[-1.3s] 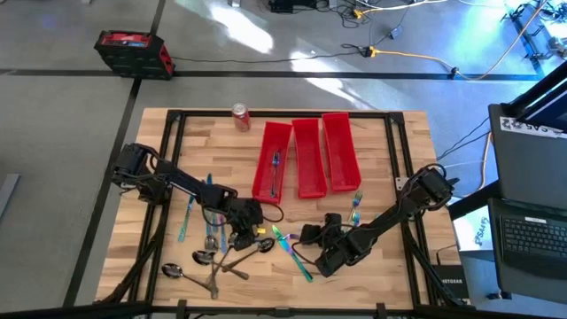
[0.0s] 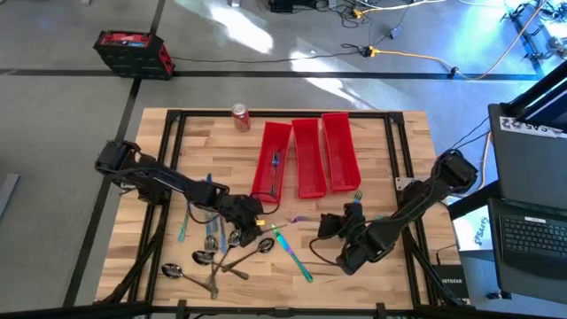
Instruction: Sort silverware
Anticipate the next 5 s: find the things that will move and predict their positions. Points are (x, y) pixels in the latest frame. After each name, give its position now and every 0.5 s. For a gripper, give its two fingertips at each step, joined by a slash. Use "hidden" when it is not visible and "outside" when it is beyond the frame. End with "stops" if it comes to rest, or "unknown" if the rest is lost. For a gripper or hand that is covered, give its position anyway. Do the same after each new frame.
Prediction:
iridescent fork: (283, 225) (279, 201) (275, 176) (270, 152) (270, 158) (270, 165) (270, 168) (270, 171) stops
robot's left gripper: (262, 233)/(262, 233) (269, 199)/(269, 199) (270, 175)/(270, 175) (263, 173)/(263, 173) (266, 180)/(266, 180) (266, 181)/(267, 181) (268, 179)/(271, 179) (280, 175)/(282, 175) (278, 182)/(279, 185) (244, 195)/(246, 199) (241, 190)/(244, 193)
robot's right gripper: (322, 216)/(327, 215) (322, 214)/(330, 211) (323, 214)/(330, 210) (323, 214)/(331, 210) (324, 214)/(332, 210) (325, 214)/(332, 209) (325, 213)/(333, 209) (324, 213)/(331, 209) (311, 221)/(318, 212) stops

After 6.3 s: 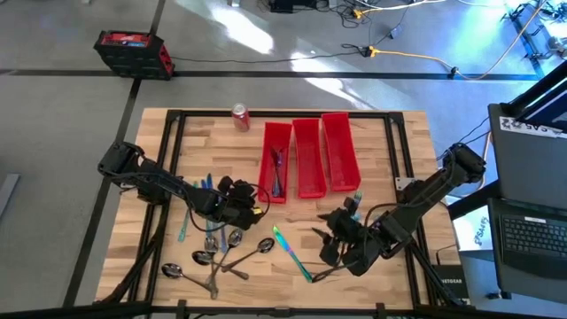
robot's left gripper: (255, 191)/(257, 193) (255, 209)/(256, 212) (252, 250)/(251, 253) (248, 269)/(248, 272) (251, 264)/(251, 267) (252, 261)/(252, 264) (252, 258)/(252, 261) (254, 255)/(254, 259) (254, 255)/(254, 258) (253, 252)/(253, 255) (251, 248)/(251, 251)
robot's right gripper: (312, 229)/(317, 218) (302, 247)/(305, 235) (292, 248)/(297, 239) (276, 241)/(283, 237) (271, 245)/(278, 241) (269, 243)/(276, 239) (268, 242)/(275, 238) (267, 243)/(272, 240) (263, 247)/(268, 245) (265, 247)/(267, 246) (267, 244)/(267, 244)

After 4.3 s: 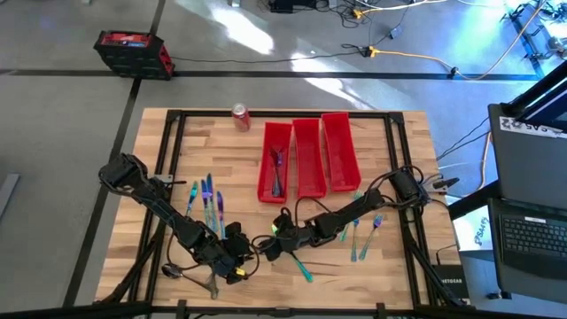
dark metal spoon: (249, 254) (249, 253) (250, 251) (251, 249) (256, 246) (260, 242) (264, 238) (267, 234) stops
robot's left gripper: (254, 254)/(254, 257) (252, 252)/(252, 255) (247, 243)/(248, 246) (249, 239)/(250, 248) (248, 234)/(250, 245) (250, 231)/(252, 242) (253, 229)/(255, 240) (254, 233)/(256, 244) (254, 235)/(255, 246) stops
robot's right gripper: (264, 248)/(268, 246) (266, 246)/(266, 246) (267, 241)/(267, 241) (267, 238)/(267, 238) (274, 233)/(274, 233) (278, 231)/(278, 231) (286, 226)/(286, 226) (286, 223)/(286, 223) stops

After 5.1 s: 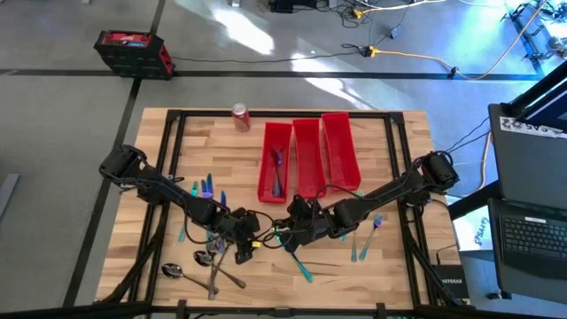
dark metal spoon: (266, 233) (266, 233) (267, 233) (267, 233) (268, 233) (270, 233) (291, 210) (300, 170) (320, 166) (307, 138) (311, 130)
robot's left gripper: (256, 239)/(257, 248) (257, 244)/(257, 246) (258, 245)/(258, 245) (258, 245)/(258, 245) (260, 246)/(260, 246) (262, 246)/(262, 246) (288, 226)/(288, 226) (305, 187)/(305, 187) (320, 178)/(320, 178) (311, 150)/(311, 150) (306, 139)/(306, 139)
robot's right gripper: (283, 222)/(283, 222) (283, 223)/(283, 223) (283, 223)/(283, 223) (283, 224)/(283, 224) (283, 231)/(286, 227) (288, 217)/(292, 211) (311, 196)/(316, 188) (334, 200)/(338, 191) (351, 203)/(354, 192) (360, 201)/(362, 190) (361, 200)/(363, 189)

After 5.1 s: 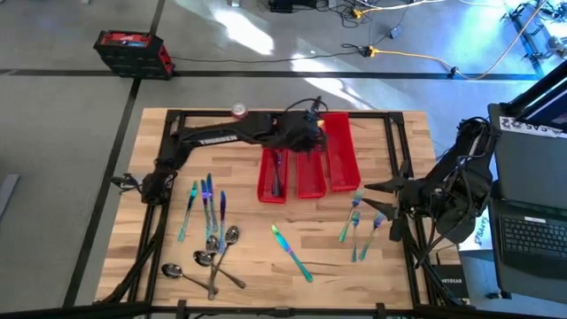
dark metal spoon: (313, 129) (315, 151) (314, 156) (309, 158) stops
robot's left gripper: (311, 142)/(311, 142) (313, 163)/(313, 163) (319, 166)/(319, 166) (319, 167)/(319, 167) (319, 166)/(319, 166) (322, 168)/(323, 169) (288, 166)/(288, 166) (279, 197)/(279, 197) (281, 225)/(281, 225) (293, 260)/(293, 260) (289, 256)/(289, 256)
robot's right gripper: (362, 199)/(364, 189) (362, 202)/(363, 191) (362, 204)/(363, 193) (362, 203)/(364, 192) (362, 203)/(364, 193) (362, 211)/(363, 200) (345, 206)/(348, 197) (311, 221)/(315, 213) (298, 228)/(301, 221) stops

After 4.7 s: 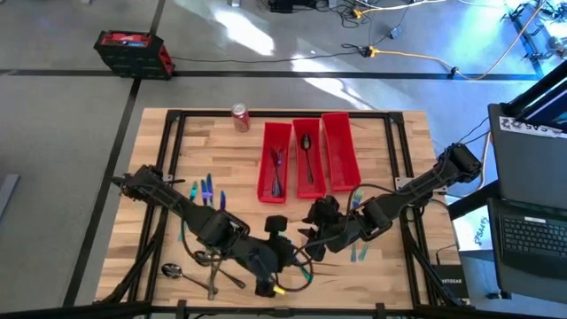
robot's left gripper: (294, 261)/(294, 261) (277, 249)/(277, 249) (258, 238)/(258, 238) (270, 237)/(270, 237) (281, 236)/(281, 236) (280, 233)/(280, 233) (279, 229)/(279, 229) (276, 235)/(276, 235) stops
robot's right gripper: (299, 230)/(302, 222) (299, 231)/(302, 223) (289, 240)/(292, 232) (298, 267)/(300, 258) (295, 264)/(298, 256) (295, 266)/(299, 256) (295, 267)/(299, 253) (302, 275)/(306, 261) (312, 298)/(314, 283) (308, 292)/(311, 277) (297, 290)/(300, 275)

